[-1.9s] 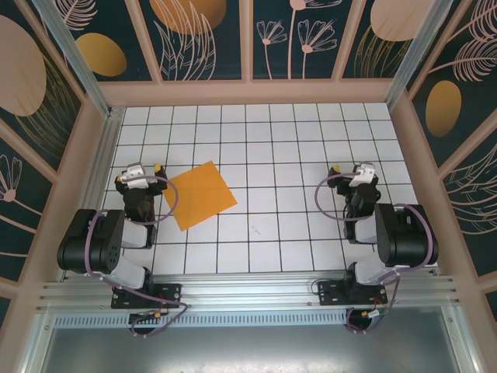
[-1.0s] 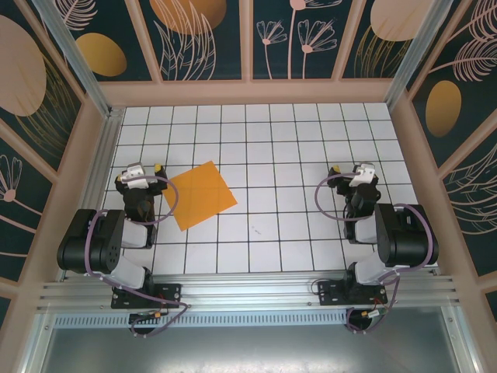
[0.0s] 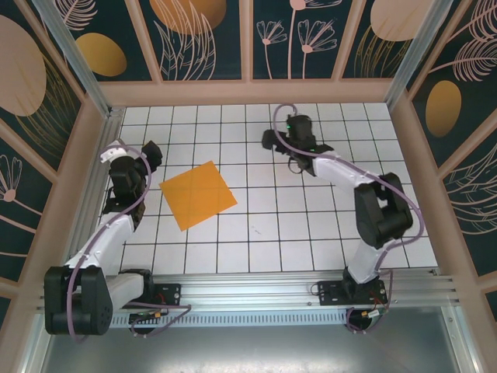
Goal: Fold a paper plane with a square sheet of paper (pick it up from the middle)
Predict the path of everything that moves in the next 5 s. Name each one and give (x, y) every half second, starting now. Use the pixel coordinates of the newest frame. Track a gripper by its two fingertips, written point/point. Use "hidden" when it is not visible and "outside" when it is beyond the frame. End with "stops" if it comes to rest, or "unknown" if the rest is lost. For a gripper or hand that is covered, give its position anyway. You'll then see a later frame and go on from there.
orange paper sheet: (198, 195) (198, 195) (218, 194) (236, 192) (240, 192) (239, 192) (237, 190) stops
robot's left gripper: (125, 159)/(148, 145) (140, 179)/(159, 161) (143, 179)/(162, 161) (177, 185)/(194, 171) (209, 193)/(216, 186) (212, 197)/(218, 191) (214, 195)/(218, 192) (216, 193)/(220, 189) stops
robot's right gripper: (269, 137)/(293, 142) (201, 173)/(220, 171) (212, 176)/(230, 175) (243, 173)/(263, 174) (240, 178)/(259, 178) (242, 185)/(263, 185) (232, 184)/(255, 186) (226, 187)/(247, 190) (227, 187)/(246, 190) (224, 181)/(243, 182) (226, 185)/(242, 186)

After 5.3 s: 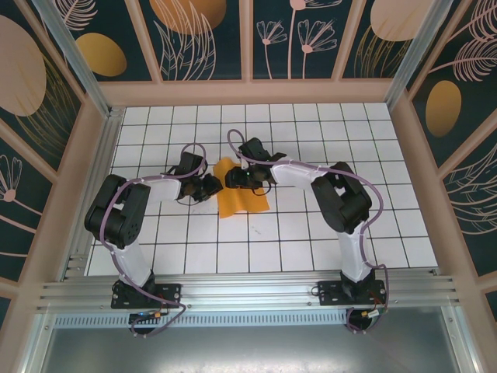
orange paper sheet: (238, 188) (239, 185) (239, 181) (240, 180) (242, 186) (231, 188) (227, 187) stops
robot's left gripper: (217, 192)/(221, 189) (211, 186)/(217, 181) (195, 182)/(202, 175) (200, 183)/(207, 177) (218, 187)/(223, 183) (221, 188)/(223, 187) (222, 187)/(223, 187) (223, 187)/(223, 187) (209, 177)/(209, 177) (207, 189)/(208, 189) (207, 189)/(207, 189)
robot's right gripper: (228, 184)/(240, 184) (233, 184)/(240, 184) (234, 166)/(238, 168) (247, 175)/(251, 178) (255, 180)/(262, 183) (248, 182)/(257, 185) (233, 182)/(246, 184) (235, 188)/(245, 188) (235, 189)/(245, 188) (233, 189)/(244, 187) (229, 191)/(240, 188)

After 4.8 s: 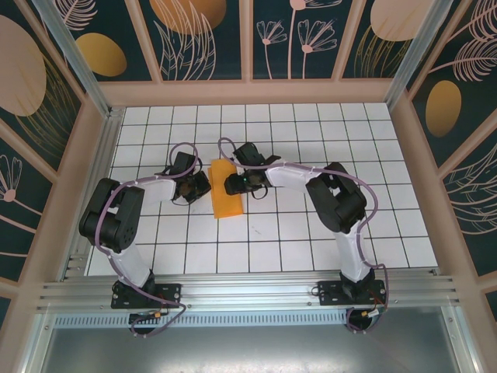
robot's left gripper: (207, 189)/(207, 189) (207, 189)/(207, 189) (207, 189)/(207, 189) (206, 189)/(206, 189) (201, 176)/(201, 176) (208, 178)/(208, 178) (212, 182)/(213, 182) (212, 184)/(213, 184) (210, 183)/(211, 182) (208, 176)/(208, 176) (212, 182)/(212, 182)

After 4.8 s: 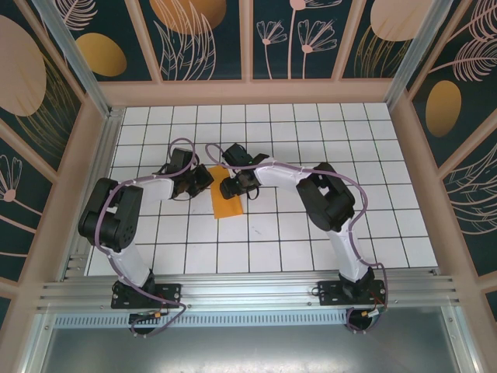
robot's right gripper: (228, 193)/(240, 188) (227, 194)/(240, 188) (226, 193)/(240, 188) (239, 174)/(249, 174) (222, 178)/(226, 178) (229, 186)/(233, 186) (245, 180)/(249, 180) (224, 170)/(228, 170) (232, 168)/(235, 169) (237, 161)/(240, 162) (224, 160)/(227, 161)

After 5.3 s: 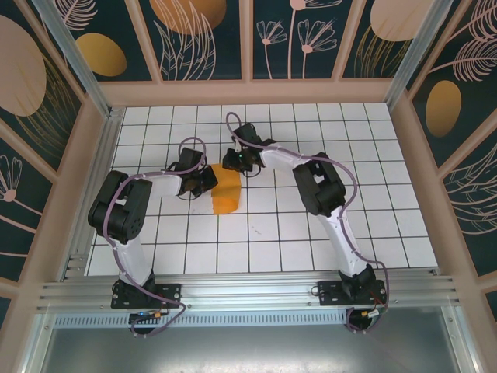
robot's right gripper: (225, 166)/(228, 167) (232, 157)/(235, 158) (232, 173)/(235, 174) (233, 193)/(236, 194) (237, 201)/(239, 202) (239, 207)/(242, 207) (239, 194)/(242, 194) (235, 203)/(237, 203) (244, 213)/(246, 213) (236, 194)/(239, 194) (240, 204)/(242, 204)

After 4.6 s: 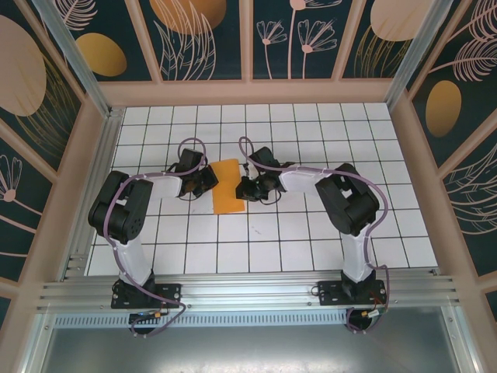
robot's left gripper: (214, 183)/(214, 183) (216, 184)/(217, 184) (236, 182)/(238, 181) (240, 183)/(240, 183) (242, 178)/(242, 178) (241, 167)/(242, 167) (225, 143)/(226, 142) (198, 152)/(207, 147) (193, 184)/(206, 175) (208, 194)/(220, 184) (215, 202)/(227, 192)
robot's right gripper: (237, 197)/(239, 197) (241, 204)/(242, 204) (241, 204)/(241, 204) (241, 204)/(242, 204) (241, 205)/(242, 205) (242, 206)/(242, 206) (242, 207)/(242, 207) (230, 169)/(237, 170) (232, 178)/(239, 179) (238, 176)/(245, 177) (243, 174)/(250, 175)

